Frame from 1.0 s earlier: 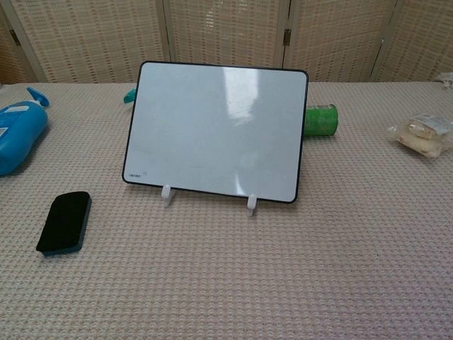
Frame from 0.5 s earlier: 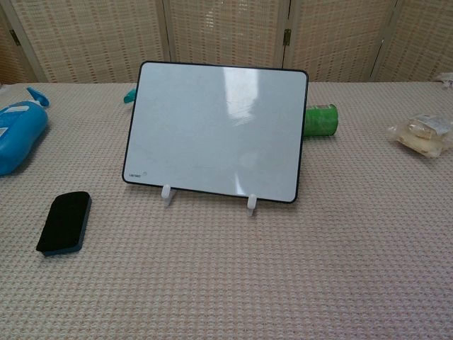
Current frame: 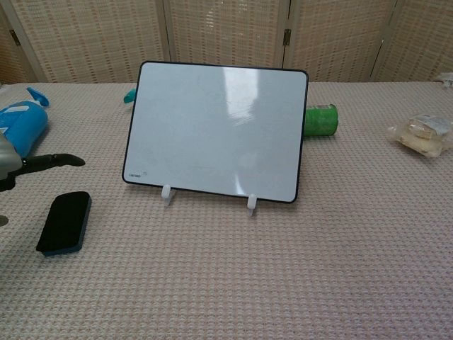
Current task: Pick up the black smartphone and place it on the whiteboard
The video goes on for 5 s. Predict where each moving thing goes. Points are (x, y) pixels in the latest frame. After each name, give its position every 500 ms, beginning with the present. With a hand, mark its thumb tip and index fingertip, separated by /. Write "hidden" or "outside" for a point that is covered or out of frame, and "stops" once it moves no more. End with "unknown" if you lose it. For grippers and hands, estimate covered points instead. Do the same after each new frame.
black smartphone-like slab with blue edge: (65, 223) (65, 223) (65, 223) (65, 223) (63, 214) (66, 183) (87, 145) (146, 137) (176, 137) (191, 144) (199, 150)
silver five-fingered robot hand: (7, 220)/(84, 163) (18, 227)/(96, 193) (35, 241)/(100, 212) (33, 240)/(88, 217) (36, 231)/(87, 205) (49, 204)/(87, 171) (84, 171)/(105, 130) (145, 162)/(163, 121) (174, 160)/(192, 123) (188, 166)/(210, 129) (188, 172)/(228, 116)

